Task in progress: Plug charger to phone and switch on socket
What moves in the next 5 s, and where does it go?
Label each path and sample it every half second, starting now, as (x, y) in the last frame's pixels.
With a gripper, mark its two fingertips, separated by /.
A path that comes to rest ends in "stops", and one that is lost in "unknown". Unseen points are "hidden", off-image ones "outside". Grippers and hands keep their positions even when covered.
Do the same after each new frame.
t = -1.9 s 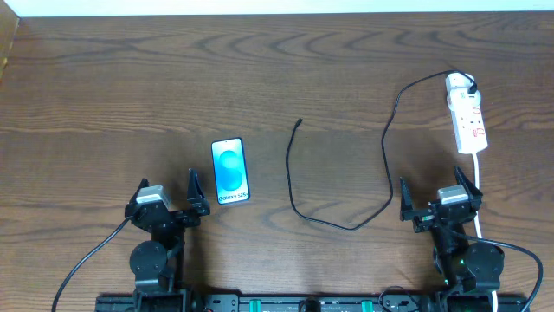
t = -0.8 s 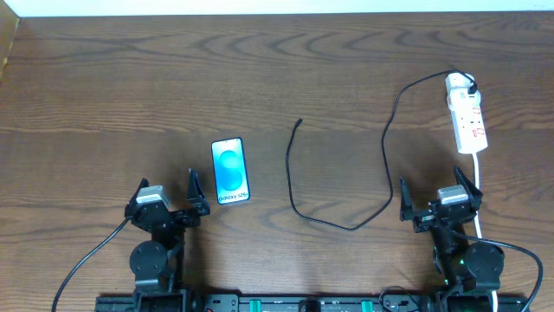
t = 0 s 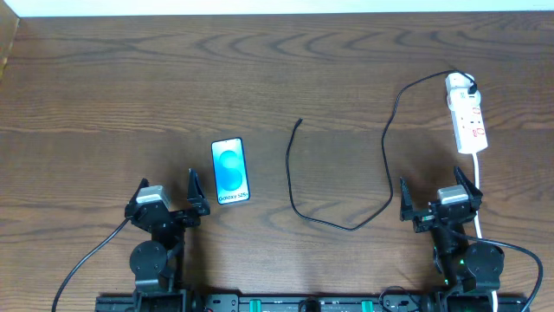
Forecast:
robot's left gripper: (147, 180)/(191, 173) (147, 180)/(191, 173) (147, 180)/(191, 173) (147, 180)/(191, 173) (147, 180)/(191, 173) (147, 180)/(191, 173) (147, 180)/(191, 173) (147, 180)/(191, 173) (150, 181)/(193, 174) (153, 169)/(197, 163) (185, 155)/(224, 146)

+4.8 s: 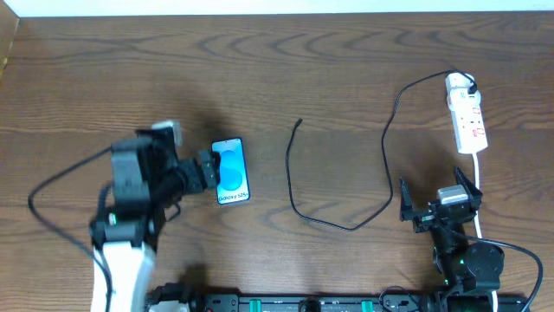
robot's left gripper: (175, 161)/(216, 156) (194, 147)/(232, 138) (188, 146)/(228, 141) (194, 149)/(233, 138) (205, 166)/(243, 156) (211, 168)/(248, 160) (212, 174)/(249, 166) (215, 174)/(246, 167) (217, 174)/(243, 169) (216, 172)/(242, 166) (226, 174)/(252, 167)

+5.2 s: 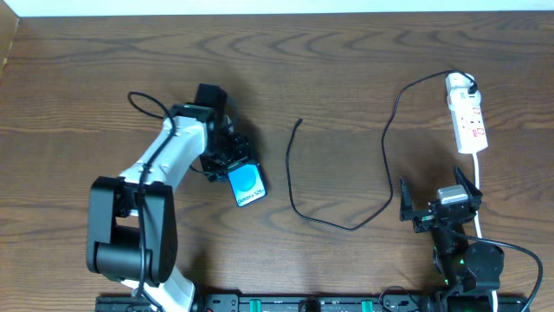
blue-screen smartphone: (242, 173) (253, 165) (261, 159) (265, 154) (266, 149) (267, 144) (267, 141) stops
robot's left gripper: (230, 174)/(255, 164) (243, 167)/(261, 149) (254, 162)/(269, 141) (259, 161)/(273, 138) (262, 153)/(274, 129) (263, 150)/(273, 125) (263, 147)/(273, 123) stops
robot's right gripper: (403, 180)/(452, 168) (403, 180)/(452, 168) (403, 180)/(452, 168) (403, 180)/(452, 168) (403, 180)/(452, 168) (404, 178)/(453, 166) (390, 181)/(435, 164) (361, 151)/(391, 125) (293, 149)/(323, 127) (276, 145)/(295, 138) (266, 141)/(277, 138)

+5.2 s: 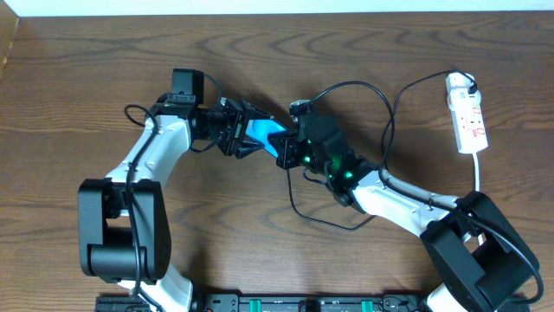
blue-screen smartphone: (270, 137) (279, 119) (293, 91) (289, 86) (286, 82) (280, 76) (276, 73) (273, 72) (274, 70) (268, 71) (255, 80)
robot's left gripper: (263, 143)/(272, 117) (264, 131)/(273, 109) (268, 96)/(275, 77) (277, 81)/(281, 67) (275, 70)/(278, 57) (275, 59)/(276, 58) (270, 54)/(270, 53) (270, 61)/(269, 59) (271, 60)/(270, 58) (266, 52)/(266, 51) (250, 57)/(249, 56)
robot's right gripper: (270, 138)/(271, 138) (292, 118)/(292, 118) (295, 94)/(295, 94) (287, 90)/(287, 90) (281, 86)/(281, 86) (278, 82)/(278, 84) (282, 68)/(284, 100) (328, 95)/(342, 127) (336, 117)/(362, 143) (334, 125)/(362, 138) (325, 110)/(347, 117)

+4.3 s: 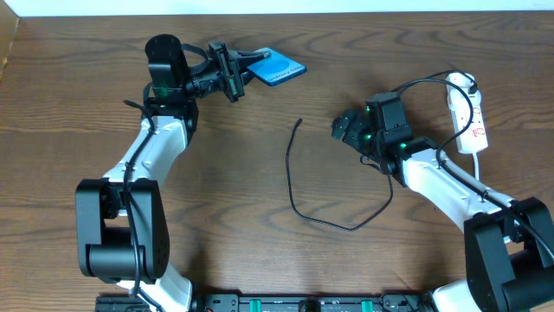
blue-screen smartphone: (274, 67) (261, 76) (248, 85) (237, 92) (237, 93) (237, 93) (237, 88) (230, 84) (222, 81) (222, 82) (220, 74)
robot's left gripper: (269, 56)/(268, 54) (260, 53)/(260, 52) (235, 61)/(235, 60) (238, 71)/(238, 70) (238, 72)/(238, 71) (238, 72)/(238, 71) (236, 68)/(236, 67) (233, 64)/(233, 64) (221, 59)/(221, 59) (222, 61)/(222, 60) (218, 52)/(218, 52)
robot's right gripper: (336, 121)/(364, 140) (329, 129)/(353, 137) (314, 93)/(332, 99) (292, 124)/(306, 129) (287, 125)/(296, 128) (288, 128)/(288, 128) (309, 112)/(309, 112) (278, 136)/(278, 136) (256, 133)/(256, 133) (247, 128)/(247, 128) (249, 133)/(249, 133)

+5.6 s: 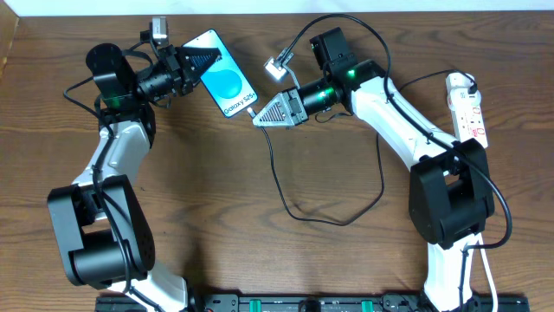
blue-screen smartphone: (220, 73) (225, 73) (224, 71) (224, 71) (223, 71) (223, 71) (219, 70) (212, 67) stops
robot's left gripper: (217, 52)/(217, 51) (222, 52)/(222, 51) (222, 50)/(222, 50) (221, 50)/(221, 49) (222, 51)/(222, 50) (223, 52)/(223, 51) (219, 48)/(219, 48) (219, 47)/(219, 47) (210, 43)/(210, 42) (206, 39)/(206, 39) (207, 45)/(207, 44)
robot's right gripper: (254, 122)/(254, 122) (253, 123)/(253, 123) (251, 122)/(251, 122) (250, 122)/(250, 122) (254, 120)/(254, 120) (254, 120)/(254, 120) (247, 116)/(247, 116) (241, 115)/(241, 115) (272, 119)/(272, 119) (277, 140)/(285, 140) (280, 143)/(294, 143)

